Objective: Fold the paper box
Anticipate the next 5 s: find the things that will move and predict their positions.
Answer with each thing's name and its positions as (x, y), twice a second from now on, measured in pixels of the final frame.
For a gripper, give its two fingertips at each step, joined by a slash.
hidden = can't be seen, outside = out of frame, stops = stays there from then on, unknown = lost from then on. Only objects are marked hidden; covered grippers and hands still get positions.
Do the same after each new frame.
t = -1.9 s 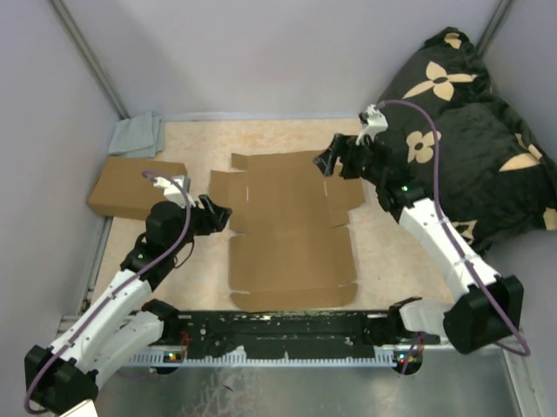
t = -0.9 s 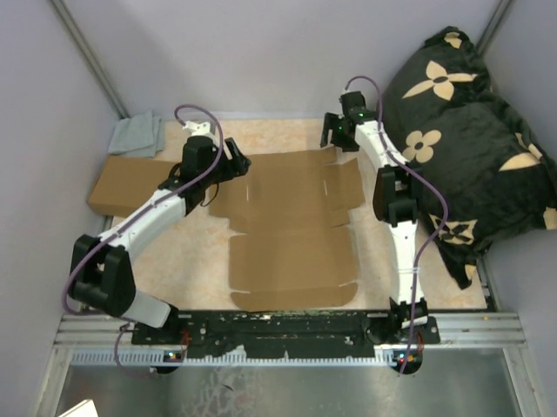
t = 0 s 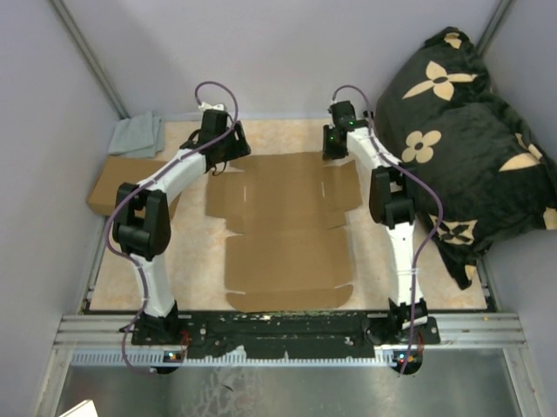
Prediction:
robot's left gripper: (230, 154)/(248, 149) (225, 161)/(243, 157) (222, 159)/(238, 154) (238, 158)/(244, 156) (256, 159)/(265, 157) (258, 157)/(267, 155) (263, 162)/(271, 159) (259, 162)/(269, 159) (222, 162)/(235, 157) (226, 224)/(240, 219) (224, 221)/(238, 216)
robot's right gripper: (323, 159)/(328, 159) (320, 164)/(321, 163) (321, 164)/(322, 164) (321, 164)/(322, 164) (309, 166)/(324, 164) (306, 162)/(322, 160) (299, 161)/(315, 159) (298, 163)/(314, 162) (317, 154)/(339, 154) (334, 234)/(356, 235) (328, 228)/(349, 230)

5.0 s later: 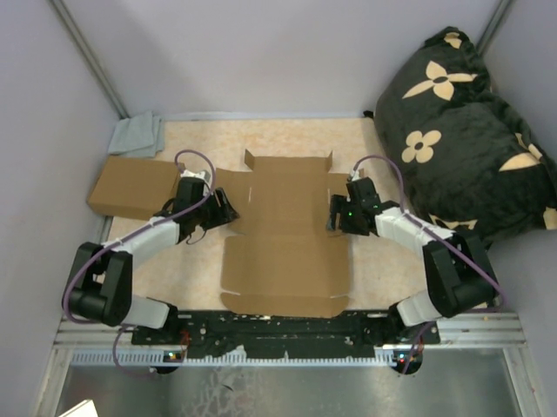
robot's left gripper: (224, 221)/(238, 215) (223, 221)/(238, 216) (225, 219)/(240, 214) (237, 218)/(248, 214) (255, 224)/(265, 221) (258, 225)/(269, 222) (226, 190)/(243, 186) (209, 190)/(226, 184) (210, 189)/(226, 183) (212, 189)/(228, 184) (214, 173)/(230, 169)
robot's right gripper: (328, 227)/(349, 230) (334, 224)/(343, 225) (334, 222)/(342, 223) (331, 217)/(340, 218) (311, 220)/(320, 220) (306, 221)/(316, 221) (334, 178)/(354, 181) (343, 185)/(363, 189) (347, 180)/(367, 184) (348, 178)/(366, 181) (349, 180)/(351, 180)

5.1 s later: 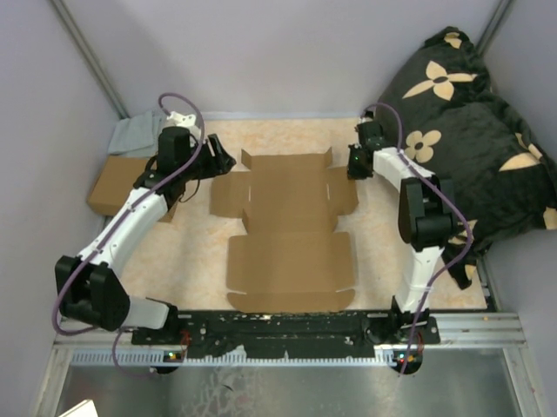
brown cardboard box blank: (290, 232) (286, 225) (281, 230) (281, 231) (280, 233) (280, 238) (281, 241) (285, 241) (291, 241) stops
robot's left gripper: (218, 164)/(234, 161) (235, 134)/(252, 137) (247, 138)/(261, 152) (244, 139)/(258, 158) (247, 143)/(259, 163) (255, 147)/(262, 161) (256, 174)/(259, 181) (257, 176)/(257, 176) (257, 182)/(257, 182) (252, 186)/(252, 186) (251, 187)/(251, 187)
robot's right gripper: (349, 178)/(350, 178) (338, 169)/(338, 169) (341, 178)/(341, 178) (338, 180)/(338, 180) (336, 184)/(336, 184) (336, 186)/(336, 186) (335, 187)/(335, 187) (335, 190)/(336, 189) (335, 193)/(350, 186) (354, 160)/(371, 159) (343, 156)/(355, 156)

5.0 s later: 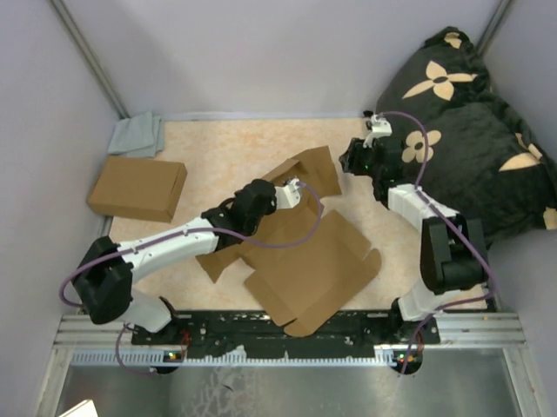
brown cardboard box blank: (293, 243) (292, 242) (292, 243) (293, 251) (294, 259) (295, 262) (296, 263) stops
robot's left gripper: (251, 187)/(251, 187) (250, 188)/(250, 188) (250, 188)/(250, 188) (255, 193)/(255, 193) (255, 200)/(255, 200) (256, 201)/(256, 201) (257, 201)/(257, 201) (261, 205)/(261, 205) (262, 206)/(262, 206) (265, 212)/(265, 212) (260, 217)/(260, 217)
robot's right gripper: (341, 158)/(353, 158) (334, 157)/(344, 156) (331, 159)/(340, 158) (328, 177)/(337, 174) (326, 196)/(334, 193) (325, 190)/(333, 186) (323, 183)/(331, 179) (323, 204)/(330, 200) (321, 204)/(328, 198) (327, 202)/(337, 197) (334, 202)/(341, 196)

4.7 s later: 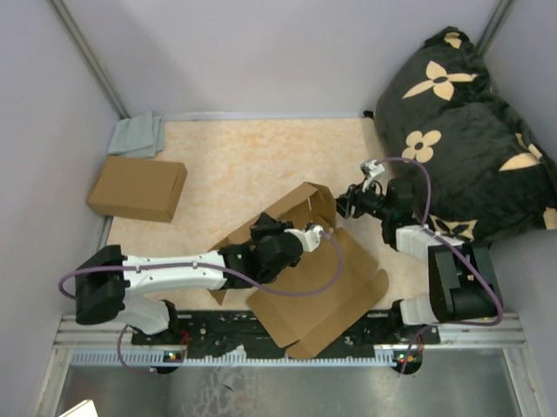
brown cardboard box blank: (303, 269) (295, 265) (287, 255) (283, 249) (281, 249) (282, 248) (284, 248) (283, 249) (285, 252) (287, 254) (289, 248)
robot's left gripper: (264, 215)/(264, 215) (260, 216)/(260, 216) (263, 202)/(263, 202) (258, 203)/(258, 203) (253, 200)/(253, 200) (253, 198)/(253, 198) (255, 198)/(255, 198) (256, 199)/(256, 199) (255, 199)/(255, 199) (258, 187)/(271, 197) (234, 180)/(260, 185)
robot's right gripper: (330, 201)/(339, 196) (332, 203)/(338, 197) (326, 206)/(332, 200) (321, 197)/(327, 190) (318, 194)/(324, 187) (309, 187)/(314, 179) (306, 201)/(311, 190) (299, 201)/(306, 190) (300, 188)/(301, 187) (305, 192)/(305, 192) (332, 196)/(332, 196)

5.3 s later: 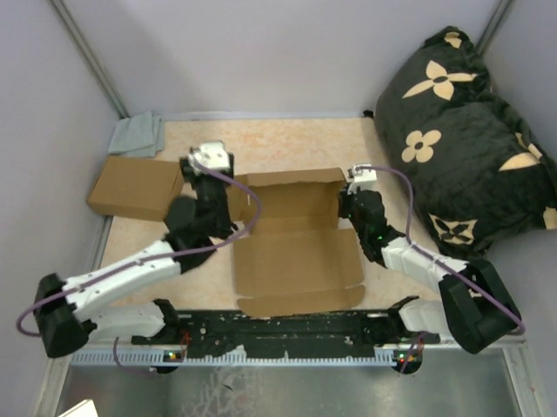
brown cardboard box blank: (293, 242) (295, 235) (297, 238) (301, 242) (305, 244) (301, 251) (296, 256) (294, 256) (292, 256) (290, 253) (286, 248)
robot's left gripper: (192, 148)/(214, 145) (190, 157)/(205, 154) (199, 184)/(209, 181) (221, 209)/(231, 210) (242, 216)/(253, 219) (246, 207)/(259, 209) (246, 206)/(246, 206) (245, 209)/(245, 209) (241, 212)/(248, 212) (240, 214)/(246, 215) (205, 216)/(216, 217)
robot's right gripper: (341, 193)/(342, 193) (347, 188)/(347, 188) (343, 188)/(343, 188) (340, 188)/(341, 188) (339, 189)/(340, 189) (339, 197)/(339, 197) (338, 204)/(338, 204) (339, 204)/(339, 204) (336, 202)/(336, 202) (331, 201)/(334, 201) (326, 214)/(335, 214)

